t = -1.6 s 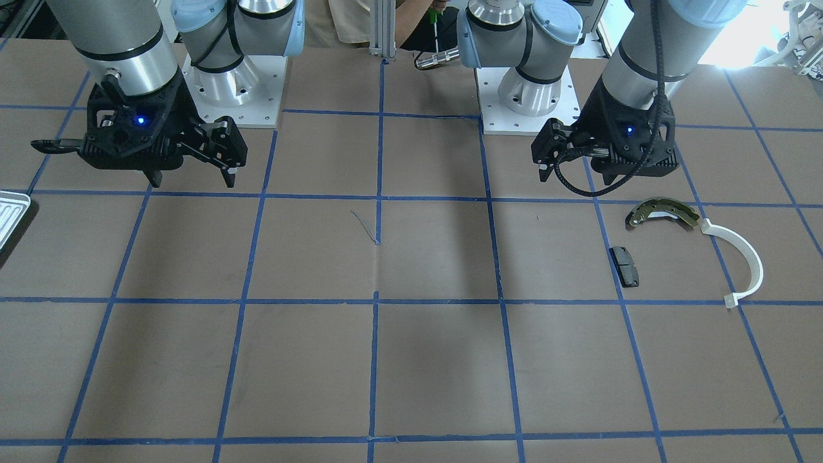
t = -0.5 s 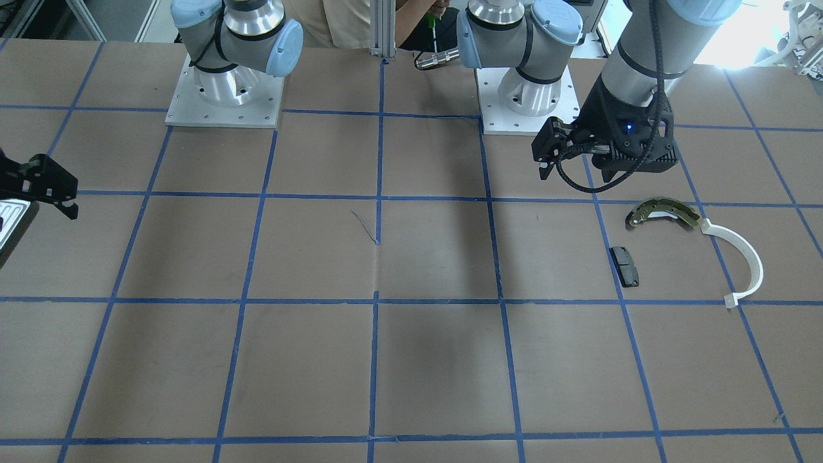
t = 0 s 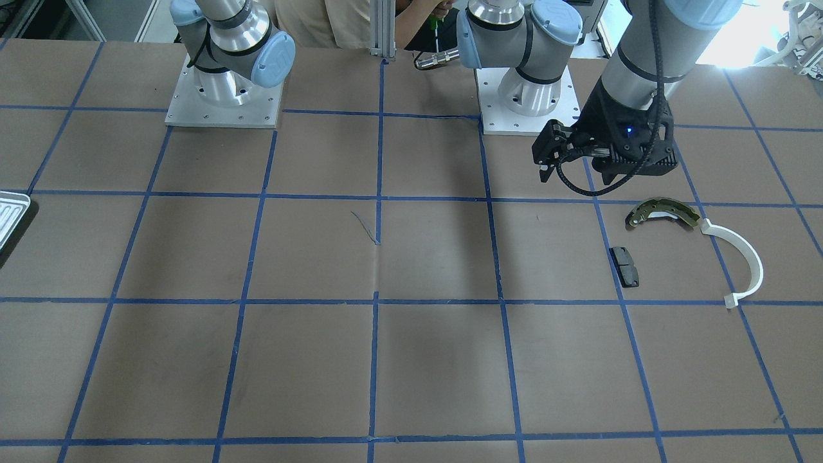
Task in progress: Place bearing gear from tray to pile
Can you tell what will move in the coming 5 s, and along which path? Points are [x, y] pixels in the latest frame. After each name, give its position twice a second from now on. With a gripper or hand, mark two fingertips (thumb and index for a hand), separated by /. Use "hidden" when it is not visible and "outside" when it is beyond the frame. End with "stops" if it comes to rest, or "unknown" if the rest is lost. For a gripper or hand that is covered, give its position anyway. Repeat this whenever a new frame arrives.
robot's right gripper: outside outside outside outside outside outside outside outside [107, 264]/[93, 267] [258, 247]/[245, 249] [362, 233]/[350, 233]

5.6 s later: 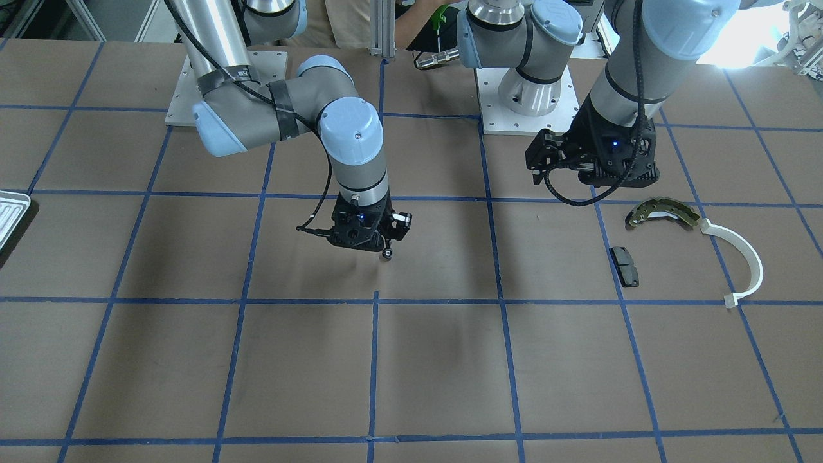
small black bearing gear: [387, 255] [395, 249] [403, 244] hidden hidden hidden hidden hidden hidden hidden hidden
robot's left gripper: [592, 184]/[537, 181] [582, 186]/[529, 183] [536, 197]/[485, 194] [477, 223]/[429, 216] [438, 243]/[394, 232] [430, 252]/[395, 240] [424, 251]/[397, 241] [417, 248]/[403, 243] [434, 252]/[422, 248] [537, 265]/[525, 262] [641, 257]/[630, 256]
robot's right gripper: [385, 242]/[367, 240] [289, 255]/[237, 253] [110, 260]/[50, 262] outside outside outside outside outside outside [116, 295]/[102, 298] [305, 261]/[293, 262]

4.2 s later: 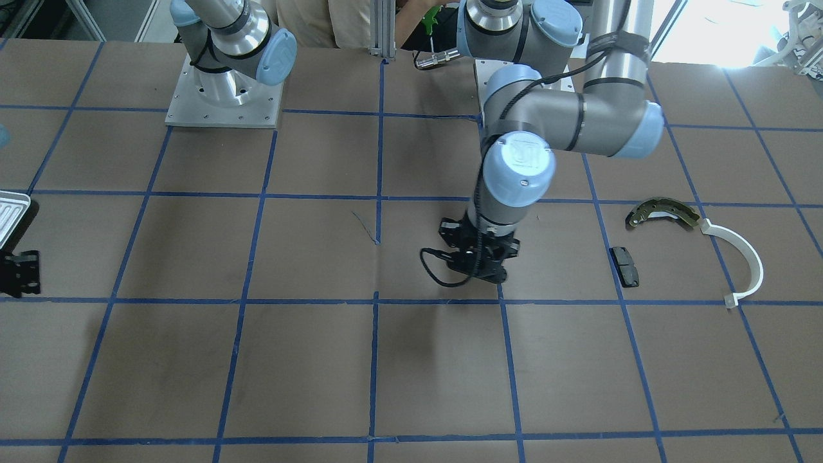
robot's left gripper: [471, 258]/[459, 254] [602, 265]/[589, 264] [660, 252]/[649, 251] [670, 258]/[660, 257] [672, 259]/[662, 258] [679, 262]/[652, 259] [641, 271]/[598, 266] [555, 262]/[508, 254] [475, 255]/[429, 245] [440, 260]/[397, 248] [429, 266]/[389, 254]
robot's right gripper: [32, 286]/[17, 290] [212, 285]/[199, 286] [366, 252]/[355, 251] [404, 250]/[393, 249] [365, 277]/[323, 272] [236, 255]/[170, 253] [188, 174]/[114, 174] [226, 180]/[159, 177] [236, 187]/[170, 190] [227, 183]/[160, 185] [228, 182]/[161, 185]

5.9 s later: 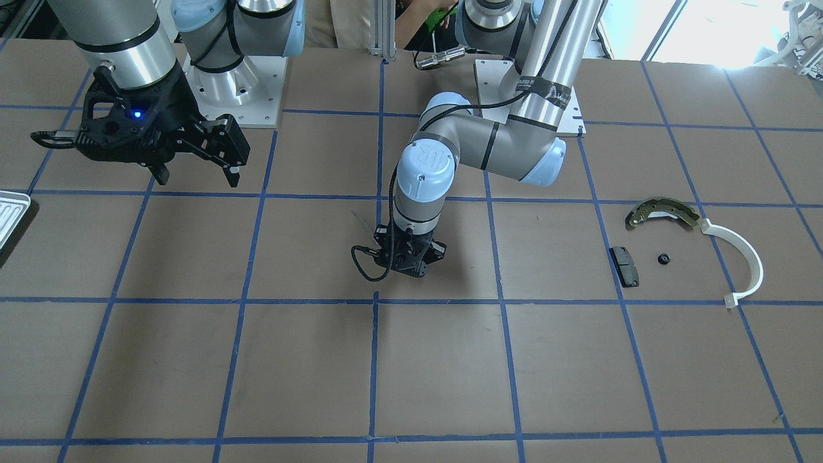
human hand: outside outside outside outside outside [460, 4]/[467, 10] [457, 7]/[464, 11] [450, 14]/[457, 13] [443, 20]/[451, 15] [437, 19]/[445, 13] [435, 20]/[444, 14]
robot's left gripper: [411, 264]/[399, 261] [443, 271]/[431, 268] [540, 278]/[528, 276] [643, 270]/[631, 268] [691, 256]/[680, 255] [687, 257]/[677, 256] [684, 258]/[674, 257] [694, 259]/[667, 256] [710, 263]/[668, 260] [670, 258]/[621, 252] [605, 228]/[550, 221]

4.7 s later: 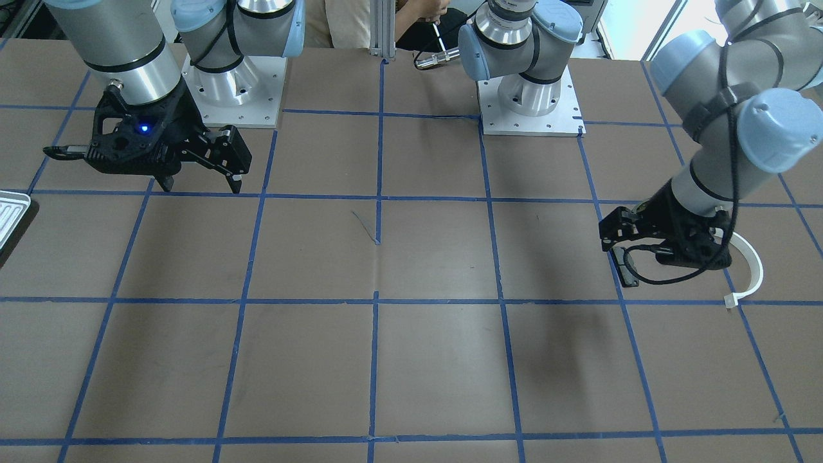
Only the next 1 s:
robot's left gripper: [649, 250]/[598, 244] [591, 218]/[536, 210] [558, 191]/[502, 184]

